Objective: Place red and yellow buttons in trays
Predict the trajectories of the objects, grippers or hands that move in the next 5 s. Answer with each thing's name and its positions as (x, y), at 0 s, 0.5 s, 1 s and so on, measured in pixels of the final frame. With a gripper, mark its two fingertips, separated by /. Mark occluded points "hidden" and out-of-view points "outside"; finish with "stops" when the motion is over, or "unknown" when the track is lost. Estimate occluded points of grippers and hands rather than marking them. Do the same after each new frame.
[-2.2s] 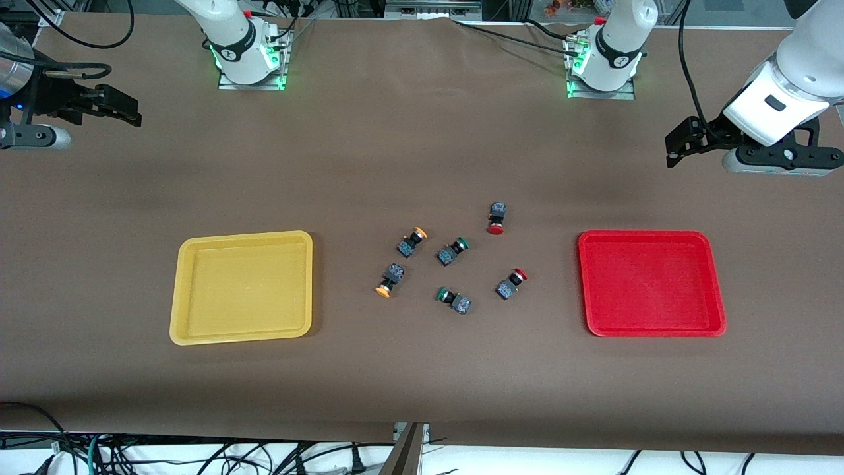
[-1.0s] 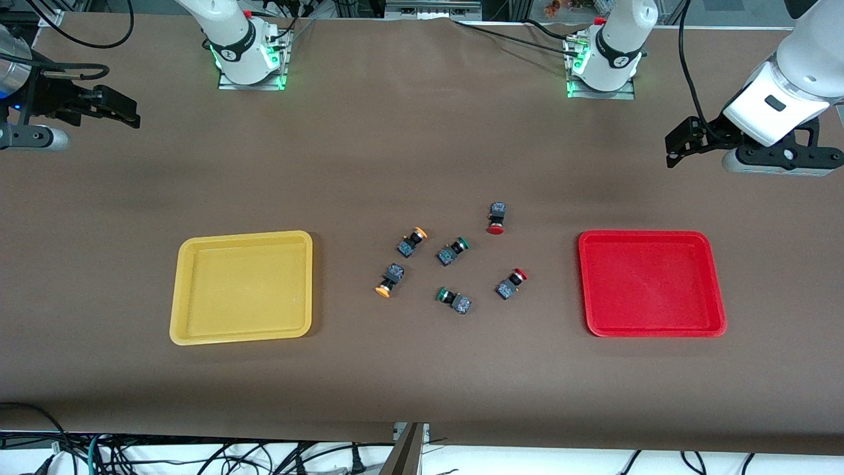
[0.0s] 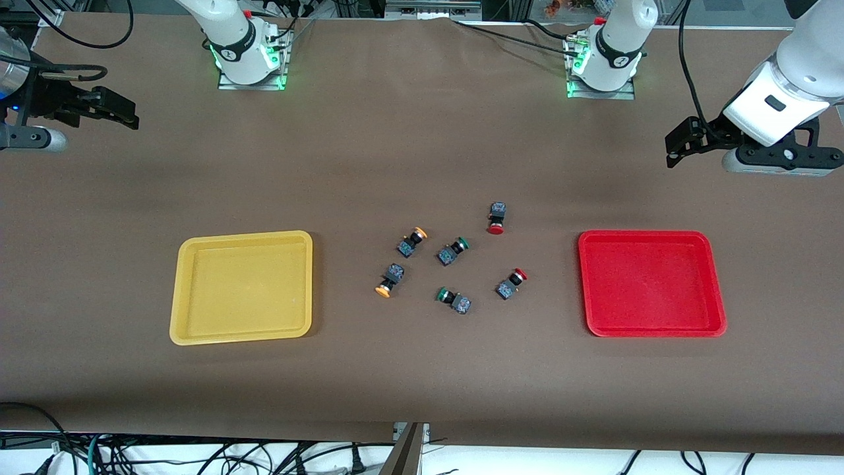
robot's left gripper: (670, 163)/(724, 166) (670, 163)/(724, 166) (670, 163)/(724, 166) (670, 163)/(724, 166) (670, 163)/(724, 166) (670, 163)/(724, 166) (670, 163)/(724, 166) (670, 163)/(724, 166) (664, 159)/(717, 162) (582, 191)/(626, 201) (536, 251)/(568, 275)
robot's right gripper: (80, 122)/(134, 124) (83, 127)/(137, 130) (83, 127)/(136, 130) (85, 131)/(138, 133) (99, 145)/(150, 146) (105, 150)/(156, 151) (104, 150)/(155, 151) (105, 153)/(156, 154) (195, 204)/(241, 204) (290, 234)/(326, 248) (358, 239)/(388, 258)

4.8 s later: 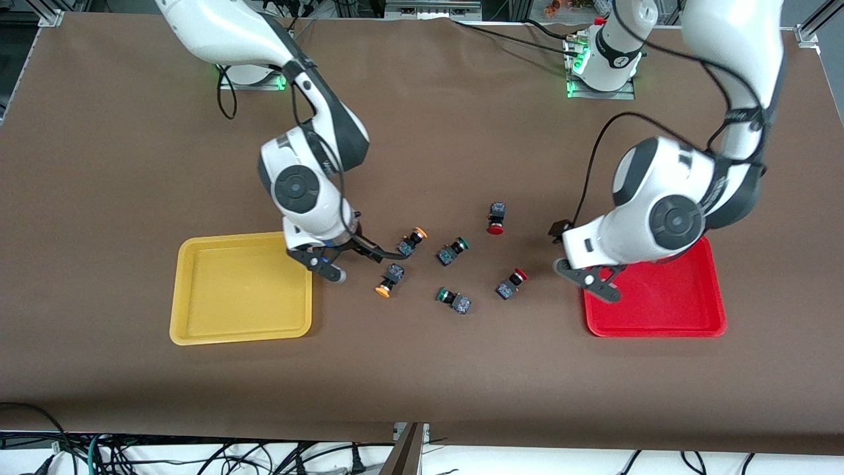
yellow push button: (411, 241) (411, 241) (413, 242) (411, 243) (386, 247) (312, 254) (275, 263) (238, 273) (222, 277) hidden (222, 277)
red push button: (510, 284) hidden hidden hidden hidden hidden hidden (628, 282) stops
robot's left gripper: (556, 240)/(591, 261) (506, 263)/(533, 290) (493, 275)/(516, 301) (503, 285)/(513, 296) (574, 273)/(587, 284) (623, 280)/(634, 292) (600, 268)/(622, 295) (535, 234)/(566, 255) (490, 219)/(522, 232) (478, 206)/(510, 217) (490, 212)/(504, 216)
robot's right gripper: (343, 239)/(375, 257) (376, 242)/(405, 260) (388, 246)/(416, 263) (400, 249)/(412, 256) (370, 256)/(384, 261) (288, 277)/(305, 279) (240, 284)/(256, 284) (212, 288)/(228, 286) (213, 291)/(246, 288) (294, 269)/(329, 280) (352, 262)/(383, 280)

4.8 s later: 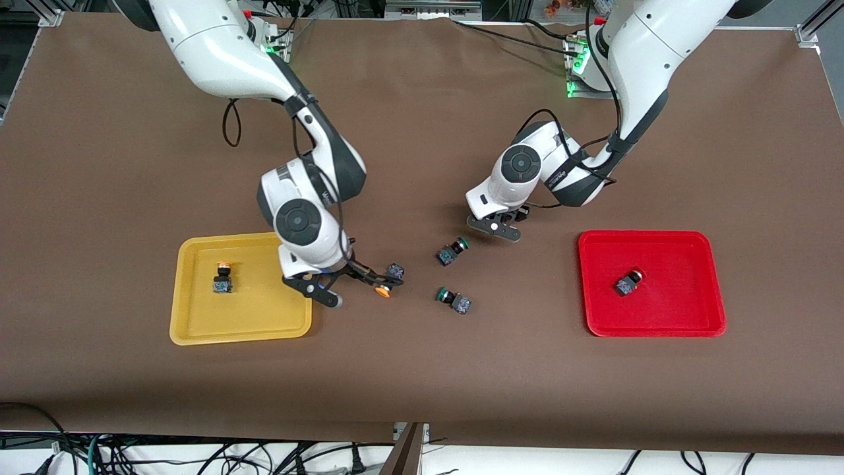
yellow push button: (390, 280) (390, 280) (392, 282) (364, 286) (306, 283) (276, 277) stops
robot's left gripper: (484, 208)/(507, 216) (504, 220)/(519, 224) (561, 230)/(577, 238) (641, 260)/(656, 270) (651, 285)/(664, 297) (666, 290)/(680, 304) (664, 281)/(694, 308) (684, 232)/(727, 252) (709, 194)/(763, 208) (706, 188)/(761, 190) (706, 169)/(762, 168)
robot's right gripper: (330, 263)/(362, 279) (366, 266)/(396, 282) (383, 274)/(406, 286) (373, 276)/(387, 282) (288, 279)/(304, 283) (265, 275)/(280, 278) (257, 273)/(284, 277) (196, 256)/(237, 257) (137, 206)/(187, 206) (102, 153)/(157, 154) (73, 118)/(131, 119)

